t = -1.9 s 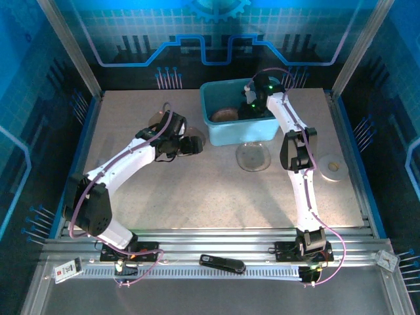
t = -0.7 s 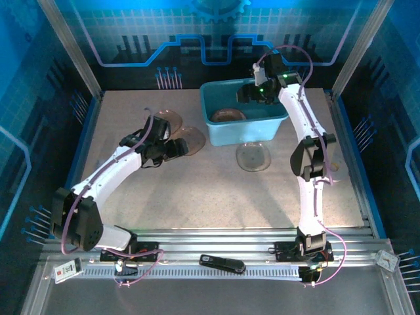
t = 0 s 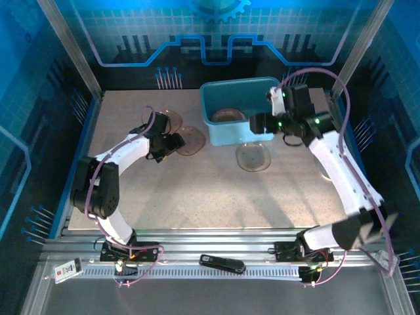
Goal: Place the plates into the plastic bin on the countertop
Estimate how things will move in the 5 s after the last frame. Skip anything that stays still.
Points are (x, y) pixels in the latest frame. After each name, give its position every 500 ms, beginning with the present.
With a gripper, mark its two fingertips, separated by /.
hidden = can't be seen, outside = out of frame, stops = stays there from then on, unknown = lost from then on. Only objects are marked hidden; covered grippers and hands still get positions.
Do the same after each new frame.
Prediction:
brown translucent plate: (188, 141) (188, 141) (188, 141) (192, 141) (190, 138) (186, 134) (199, 131) (213, 131) (214, 132) (219, 133) (246, 117)
robot's left gripper: (166, 155)/(181, 146) (171, 154)/(183, 145) (174, 153)/(182, 147) (177, 151)/(179, 150) (177, 149)/(177, 149) (171, 141)/(171, 141) (182, 135)/(182, 135) (193, 133)/(194, 133) (195, 134)/(195, 134) (190, 131)/(203, 130) (192, 121)/(207, 118)
robot's right gripper: (253, 123)/(272, 121) (260, 143)/(278, 142) (259, 146)/(277, 146) (260, 146)/(278, 146) (258, 146)/(276, 146) (245, 140)/(260, 140) (225, 126)/(237, 124) (227, 128)/(235, 128) (231, 129)/(232, 129) (236, 129)/(236, 129) (264, 117)/(265, 117)

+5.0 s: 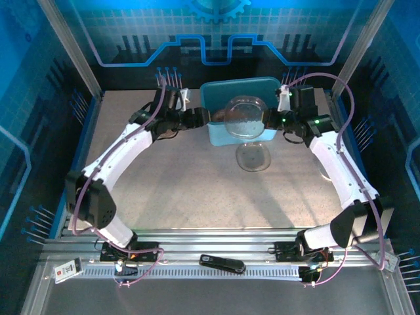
teal plastic bin: (244, 111) (244, 111) (243, 114) (241, 123) (239, 127) (238, 129) stops
brown translucent plate: (228, 121) (228, 121) (228, 123) (225, 131) (224, 135) (222, 137) stops
brown translucent plate: (246, 117) (257, 114) (259, 115) (257, 111) (244, 105) (230, 117) (234, 120) (235, 123) (229, 130) (222, 136) (223, 137)
gray translucent plate: (253, 156) (253, 156) (253, 161) (251, 172) (251, 177) (251, 179) stops
robot's left gripper: (192, 121)/(207, 118) (198, 117)/(211, 114) (202, 117)/(206, 116) (198, 124)/(202, 123) (196, 130)/(199, 129) (194, 134)/(198, 133) (194, 136)/(198, 136) stops
robot's right gripper: (264, 117)/(264, 117) (276, 115)/(276, 115) (276, 117)/(276, 117) (274, 111)/(275, 112) (259, 103)/(259, 103) (245, 115)/(245, 115) (254, 113)/(255, 113) (249, 127)/(249, 127) (241, 133)/(241, 133) (236, 140)/(237, 140) (229, 137)/(240, 140)

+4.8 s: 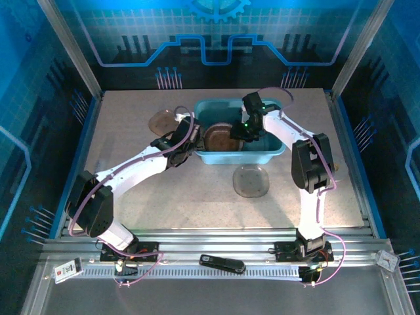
gray translucent plate: (251, 181) (251, 181) (251, 181) (251, 181) (251, 181) (251, 181) (250, 182) (250, 182) (250, 179) (251, 177) (255, 168)
robot's left gripper: (195, 137)/(198, 137) (194, 136)/(198, 136) (195, 133)/(198, 133) (194, 132)/(200, 132) (193, 133)/(206, 131) (188, 130)/(205, 128) (188, 130)/(205, 127) (186, 132)/(203, 130) (183, 132)/(200, 130) (181, 132)/(198, 130) (176, 133)/(194, 130)
robot's right gripper: (232, 138)/(238, 140) (227, 134)/(243, 137) (232, 113)/(251, 114) (262, 144)/(276, 144) (267, 183)/(277, 184) (261, 183)/(269, 184) (263, 179)/(271, 180) (264, 181)/(271, 182) (262, 183)/(265, 183) (265, 177)/(266, 177) (274, 169)/(275, 169)

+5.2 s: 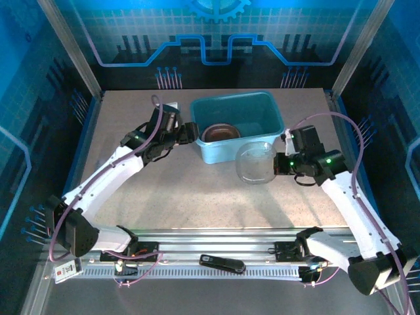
gray translucent plate: (257, 162) (253, 136) (246, 118) (239, 102) (232, 102) (227, 106) (224, 112) (220, 127) (220, 129) (218, 133) (218, 134)
robot's left gripper: (175, 132)/(193, 129) (169, 130)/(187, 127) (172, 132)/(189, 129) (181, 130)/(198, 127) (184, 129)/(201, 126) stops
robot's right gripper: (276, 164)/(277, 164) (274, 140)/(274, 140) (268, 114)/(268, 114) (257, 102)/(258, 102) (248, 103)/(249, 103) (242, 106)/(243, 106) (239, 109)/(239, 109) (236, 126)/(236, 126) (235, 127)/(236, 127) (233, 130)/(233, 130) (233, 135)/(233, 135)

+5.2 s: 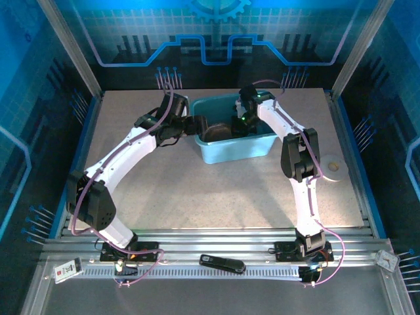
robot's left gripper: (185, 128)/(202, 125) (185, 128)/(202, 125) (185, 128)/(202, 125) (184, 128)/(201, 125) (183, 126)/(201, 124) (182, 126)/(200, 123) (167, 124)/(184, 119) (144, 136)/(158, 127) (150, 132)/(161, 123) (154, 135)/(161, 129) (157, 134)/(158, 132)
robot's right gripper: (233, 136)/(233, 136) (231, 136)/(235, 136) (226, 136)/(237, 137) (226, 128)/(242, 130) (225, 126)/(245, 127) (233, 120)/(256, 120) (247, 135)/(270, 134) (253, 140)/(273, 141) (258, 138)/(276, 140) stops

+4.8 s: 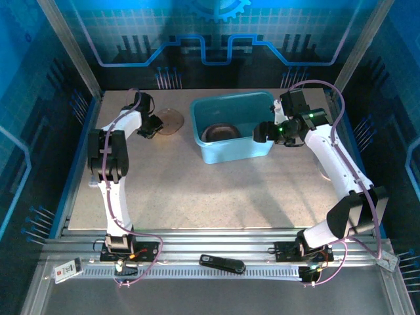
brown translucent plate: (168, 121) (169, 123) (171, 125) (173, 131) (173, 131) (173, 131) (173, 127) (167, 113) (175, 100) (203, 104) (214, 107)
robot's left gripper: (156, 133)/(159, 131) (156, 133)/(157, 132) (156, 131)/(157, 131) (157, 138)/(158, 137) (156, 139)/(161, 135) (157, 140)/(163, 135) (159, 137)/(160, 137) (154, 127)/(155, 126) (153, 105)/(154, 105) (185, 106)/(185, 106) (194, 108)/(194, 108)
robot's right gripper: (257, 137)/(275, 139) (257, 139)/(275, 141) (257, 139)/(274, 141) (257, 142)/(273, 144) (256, 142)/(273, 144) (255, 142)/(272, 145) (255, 142)/(272, 145) (256, 140)/(273, 143) (254, 125)/(270, 126) (235, 108)/(248, 108) (232, 108)/(242, 108)

